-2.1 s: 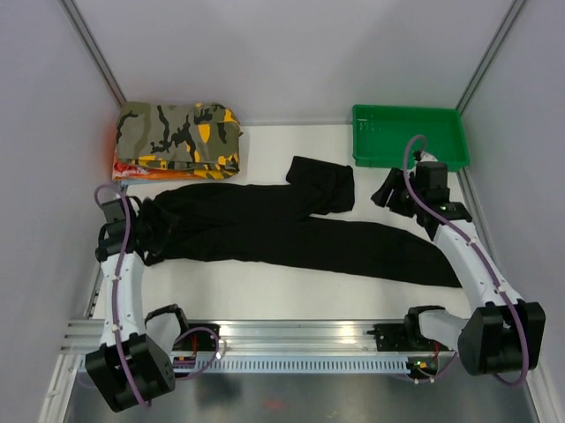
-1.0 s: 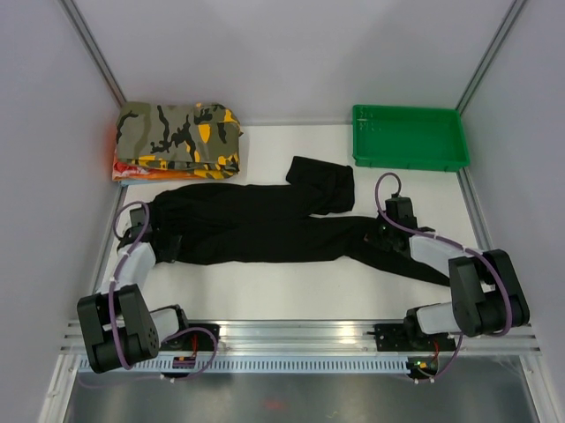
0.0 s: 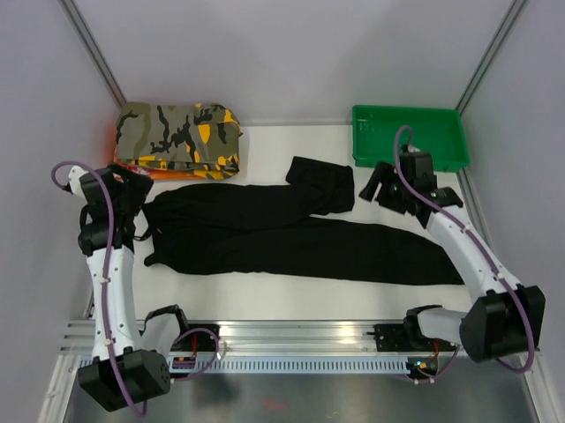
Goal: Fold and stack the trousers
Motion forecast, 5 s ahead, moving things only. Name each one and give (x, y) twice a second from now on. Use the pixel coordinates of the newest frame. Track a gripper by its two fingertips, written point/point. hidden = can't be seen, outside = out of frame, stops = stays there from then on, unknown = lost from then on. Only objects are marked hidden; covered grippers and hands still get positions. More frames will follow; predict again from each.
robot's left gripper: (135, 203)/(148, 178) (195, 197)/(211, 180) (215, 206)/(236, 196) (225, 213)/(243, 207) (223, 214)/(241, 209) (223, 214)/(241, 209) (222, 214)/(241, 210) (223, 214)/(242, 210) (223, 216)/(242, 211) (225, 207)/(244, 203) (225, 199)/(244, 195)
robot's right gripper: (361, 195)/(381, 203) (336, 155)/(358, 162) (332, 170)/(353, 173) (350, 190)/(350, 190) (351, 200)/(373, 203) (319, 136)/(344, 134) (311, 175)/(333, 167) (314, 173)/(336, 166) (326, 168)/(327, 168) (353, 166)/(353, 166) (442, 172)/(442, 172)

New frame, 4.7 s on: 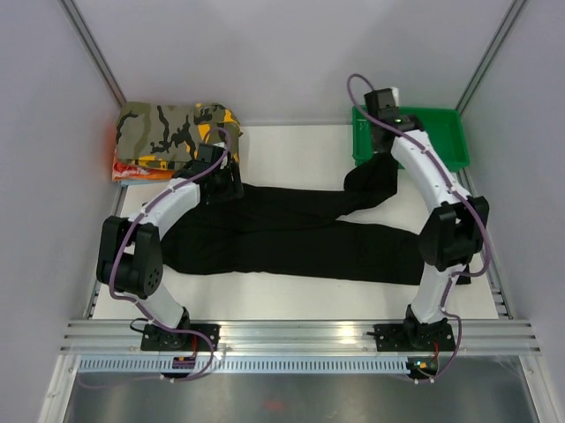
robot's left gripper: (225, 199)/(244, 195) (225, 200)/(245, 196) (224, 201)/(244, 196) (208, 208)/(229, 201) (205, 209)/(225, 202) (203, 209)/(224, 201) (202, 206)/(223, 198) (203, 211)/(223, 203) (202, 210)/(223, 203) (200, 209)/(220, 201) (188, 207)/(209, 197)
robot's right gripper: (389, 148)/(389, 148) (446, 181)/(470, 182) (417, 205)/(447, 211) (427, 203)/(448, 211) (437, 210)/(437, 210) (456, 168)/(456, 168) (440, 210)/(465, 222) (438, 205)/(455, 215) (441, 211)/(441, 211) (463, 158)/(463, 158) (441, 163)/(461, 175)

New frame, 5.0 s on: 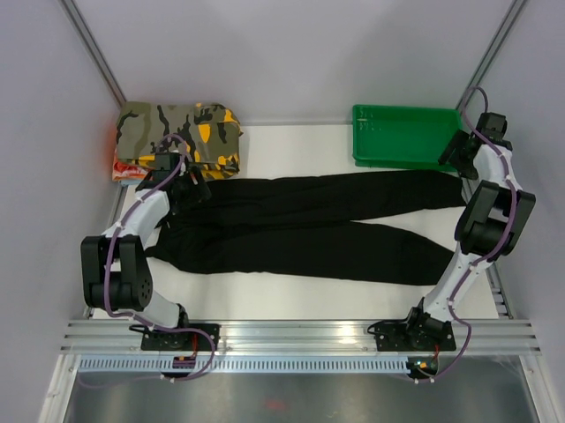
black trousers: (298, 227) (298, 227) (297, 227) (291, 229) (275, 235) (275, 235) (275, 235) (275, 235) (276, 235) (279, 233) (281, 234)
robot's left gripper: (190, 207)/(211, 197) (176, 220)/(194, 202) (185, 223)/(189, 217) (164, 231)/(164, 231) (137, 230)/(151, 210) (140, 202)/(161, 181) (177, 208)/(201, 195) (181, 213)/(205, 201) (183, 213)/(207, 202) (185, 213)/(209, 203) (189, 234)/(210, 218)
robot's right gripper: (442, 163)/(461, 174) (416, 162)/(439, 172) (408, 180)/(430, 193) (406, 183)/(428, 196) (408, 201)/(432, 217) (437, 232)/(456, 256) (443, 236)/(462, 260) (435, 233)/(452, 251) (443, 233)/(443, 233) (436, 204)/(458, 224) (425, 223)/(440, 237)

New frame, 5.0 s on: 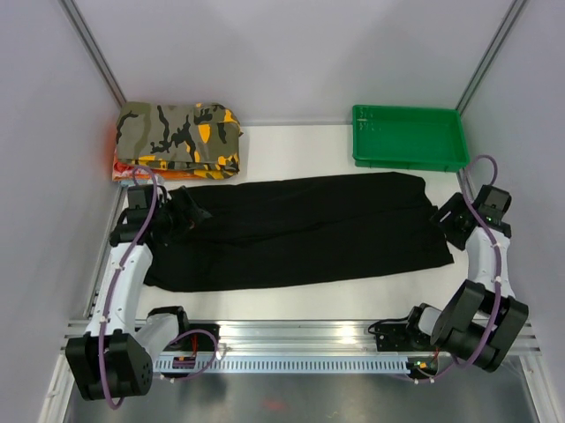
black trousers: (281, 234) (281, 234) (280, 235) (279, 236) (279, 237) (279, 237) (279, 237) (275, 238) (268, 241) stops
robot's left gripper: (187, 231)/(210, 215) (192, 243)/(192, 243) (183, 259)/(183, 259) (182, 268)/(182, 268) (167, 277)/(167, 277) (144, 243)/(145, 237) (142, 272)/(142, 272) (135, 278)/(135, 278) (121, 292)/(121, 292) (114, 248)/(118, 225) (146, 188)/(162, 171)
robot's right gripper: (428, 220)/(444, 236) (407, 232)/(407, 232) (407, 235)/(407, 235) (424, 254)/(424, 254) (423, 242)/(423, 242) (405, 212)/(405, 212) (395, 207)/(395, 207) (397, 209)/(397, 209) (401, 221)/(401, 221) (399, 219)/(399, 219) (403, 178)/(414, 187)

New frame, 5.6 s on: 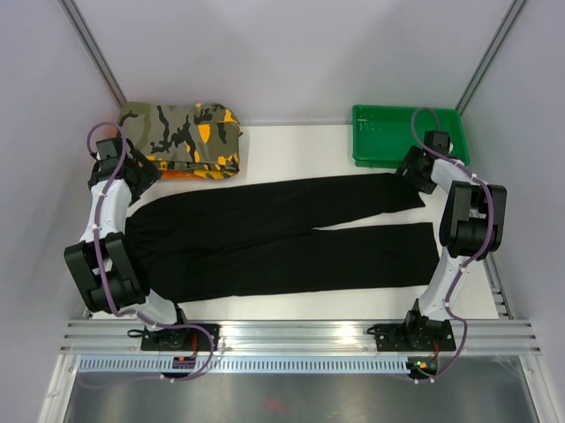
black trousers: (268, 241) (274, 241) (280, 241) (284, 241) (284, 240) (280, 237) stops
robot's left gripper: (139, 196)/(158, 177) (137, 200)/(156, 181) (143, 204)/(161, 186) (156, 211)/(173, 195) (165, 215)/(166, 214) (146, 191)/(147, 190) (132, 206)/(153, 188) (128, 239)/(143, 211) (141, 288)/(145, 259) (131, 280)/(135, 257) (128, 266)/(133, 251)
robot's right gripper: (399, 178)/(418, 189) (412, 192)/(412, 192) (437, 201)/(450, 211) (422, 174)/(443, 187) (421, 175)/(441, 188) (420, 175)/(440, 188) (415, 180)/(434, 194) (419, 195)/(441, 215) (408, 207)/(427, 227) (406, 204)/(423, 226) (405, 205)/(422, 227)

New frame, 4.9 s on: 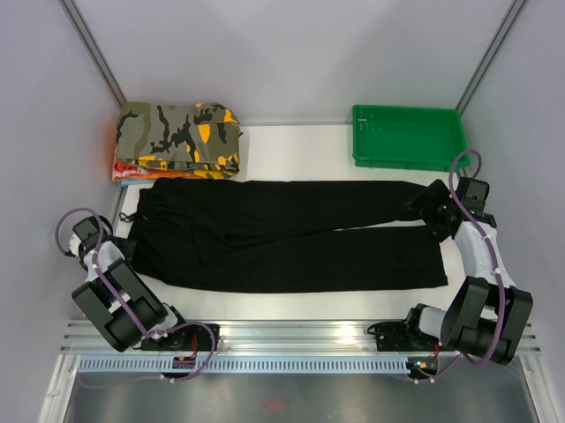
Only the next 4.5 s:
black trousers: (278, 235) (278, 235) (278, 235) (278, 235) (278, 236) (278, 236) (278, 234) (279, 229) (279, 224) (288, 220)
robot's left gripper: (128, 268)/(133, 251) (132, 259)/(132, 259) (129, 257)/(129, 257) (132, 257)/(132, 257) (132, 257)/(132, 257) (132, 258)/(132, 258) (130, 257)/(130, 257) (117, 243)/(117, 243) (110, 243)/(110, 243) (96, 235)/(96, 235)
robot's right gripper: (405, 205)/(422, 227) (416, 206)/(431, 231) (427, 234)/(440, 262) (424, 258)/(434, 284) (415, 271)/(425, 294) (422, 278)/(425, 285) (425, 275)/(425, 275) (424, 267)/(424, 267) (426, 243)/(426, 243) (445, 233)/(445, 233)

